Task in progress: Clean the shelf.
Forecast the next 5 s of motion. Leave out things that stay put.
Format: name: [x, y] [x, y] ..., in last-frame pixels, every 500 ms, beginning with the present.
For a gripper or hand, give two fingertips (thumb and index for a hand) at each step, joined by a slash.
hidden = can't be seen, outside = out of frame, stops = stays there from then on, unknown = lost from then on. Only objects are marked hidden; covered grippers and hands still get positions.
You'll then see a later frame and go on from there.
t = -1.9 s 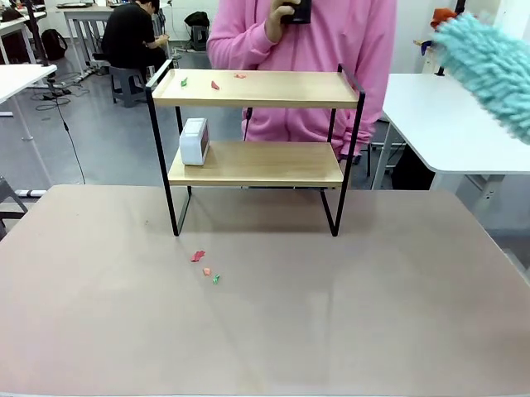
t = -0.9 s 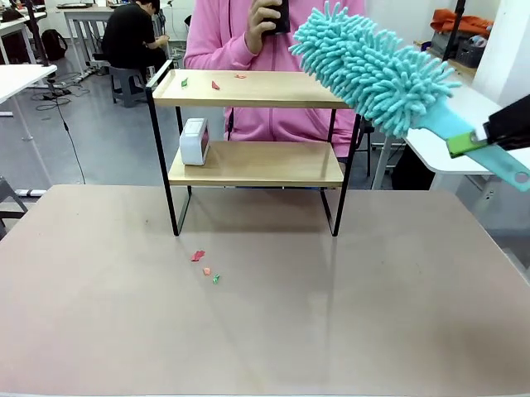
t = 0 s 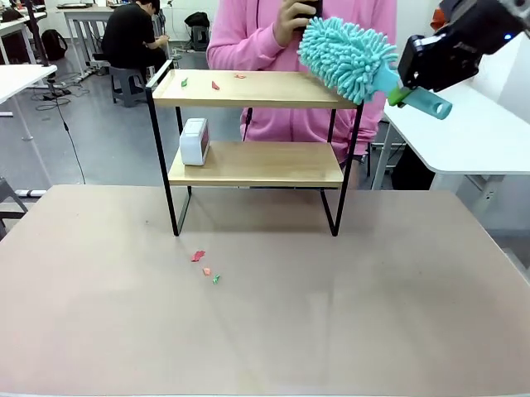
turquoise microfiber duster: [371, 69] [344, 75] [303, 76] [268, 77] [254, 86] [269, 111] [306, 101] [472, 35] [487, 127] [499, 175] [503, 165]
black mesh pen holder: [304, 8] [313, 8] [317, 9] [316, 11] [319, 11] [321, 13] [323, 13] [325, 12] [324, 13] [322, 13] [311, 18]
green paper scrap: [184, 82] [184, 82] [184, 82] [184, 82] [175, 92] [195, 269] stops
red paper scrap: [215, 85] [215, 85] [215, 85] [215, 85] hidden [232, 245] stops
orange paper scrap: [240, 76] [240, 76] [240, 76] [212, 78] [195, 118] hidden [210, 269] stops
hand on the left: [296, 1]/[317, 1] [306, 1]/[326, 1] [310, 1]/[330, 3] [309, 4]/[328, 5] [311, 6]/[331, 8] [317, 2]/[335, 8] [319, 2]/[338, 8] [320, 2]/[340, 8] [320, 2]/[340, 9] [318, 1]/[338, 8] [310, 3]/[322, 8]
robot's right gripper: [397, 102]/[391, 101] [374, 107]/[368, 106] [332, 102]/[326, 101] [297, 102]/[292, 101] [303, 113]/[299, 113] [364, 125]/[365, 123] [411, 127]/[414, 125] outside outside [513, 207]/[513, 202] [517, 205]/[517, 200]

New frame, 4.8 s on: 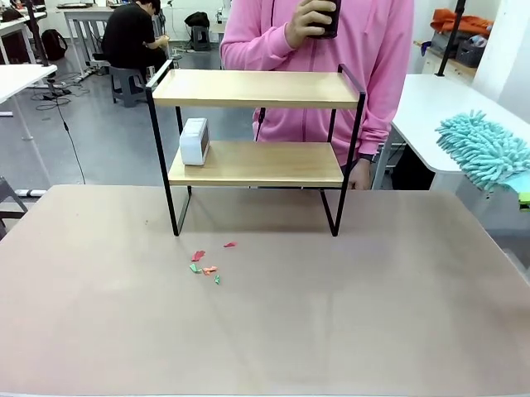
turquoise microfiber duster: [503, 165] [503, 165] [503, 165] [503, 165] [493, 123] [460, 147] [432, 223] [377, 281] [363, 269] [349, 257] [344, 252]
black mesh pen holder: [320, 12] [298, 27] [277, 42] [256, 56] stops
hand on the left: [316, 1]/[335, 7] [303, 7]/[303, 9] [290, 14]/[270, 12] [277, 20]/[237, 15] [289, 45]/[282, 53] outside outside outside outside outside outside
robot's left gripper: outside outside outside outside outside/[9, 114] [73, 166]/[108, 181] [109, 166]/[126, 178] [179, 187]/[179, 196] [203, 232]/[212, 241] [202, 282]/[225, 282] [200, 312]/[224, 308]
robot's right gripper: [518, 205]/[518, 200] [517, 205]/[516, 200] [516, 205]/[516, 200] [516, 205]/[516, 200] outside outside outside [515, 270]/[524, 271] [473, 251]/[480, 250] [471, 244]/[477, 243] [468, 241]/[475, 239]

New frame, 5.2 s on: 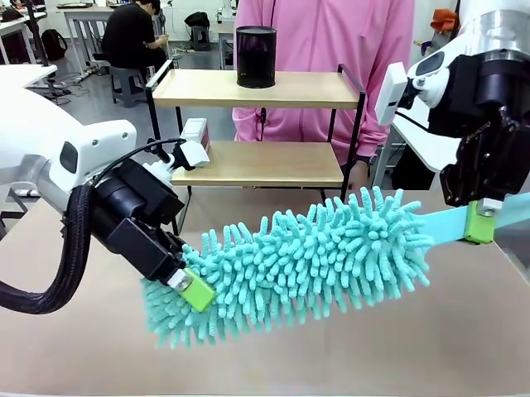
turquoise microfiber duster: [344, 252] [346, 250] [345, 251] [333, 252] [268, 206] [172, 76] [12, 21] [45, 98] [61, 143] [58, 136] [58, 135]
hand on the left: outside outside outside outside outside outside outside outside [132, 113]/[134, 132] [97, 101]/[108, 117] [98, 97]/[109, 114]
hand on the right: [348, 189]/[352, 201] [348, 189]/[352, 201] [348, 189]/[352, 201] [347, 189]/[351, 201] [346, 190]/[350, 201] [345, 190]/[349, 202] [343, 190]/[347, 202] [343, 190]/[347, 202] [342, 190]/[346, 202] [339, 189]/[343, 200] [336, 187]/[340, 198]
robot's left gripper: [221, 312]/[228, 310] [232, 299]/[233, 299] [232, 299]/[235, 297] [218, 299]/[223, 297] [169, 299]/[178, 296] [113, 182]/[122, 183] outside [30, 109]/[32, 116] [59, 153]/[59, 160] [56, 145]/[55, 153] [56, 145]/[56, 152]
robot's right gripper: [469, 242]/[475, 240] [469, 241]/[476, 239] [457, 238]/[496, 226] [459, 201]/[489, 181] [512, 160]/outside [509, 166]/outside [509, 161]/outside stops

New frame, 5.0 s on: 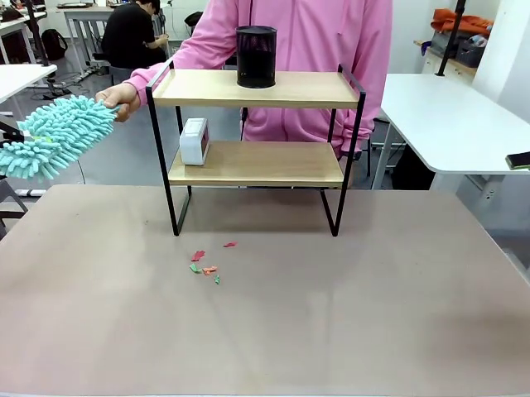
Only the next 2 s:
turquoise microfiber duster: [58, 135] [59, 132] [61, 122] [93, 50] [202, 41]
hand on the left: [98, 97]/[109, 114] [97, 94]/[110, 112] [96, 90]/[112, 108] [135, 68]/[132, 80] [216, 92]/[223, 97]
robot's left gripper: [56, 145]/[56, 152] [53, 137]/[53, 160] [63, 122]/[63, 150] [41, 96]/[54, 145] [72, 152]/[81, 199]

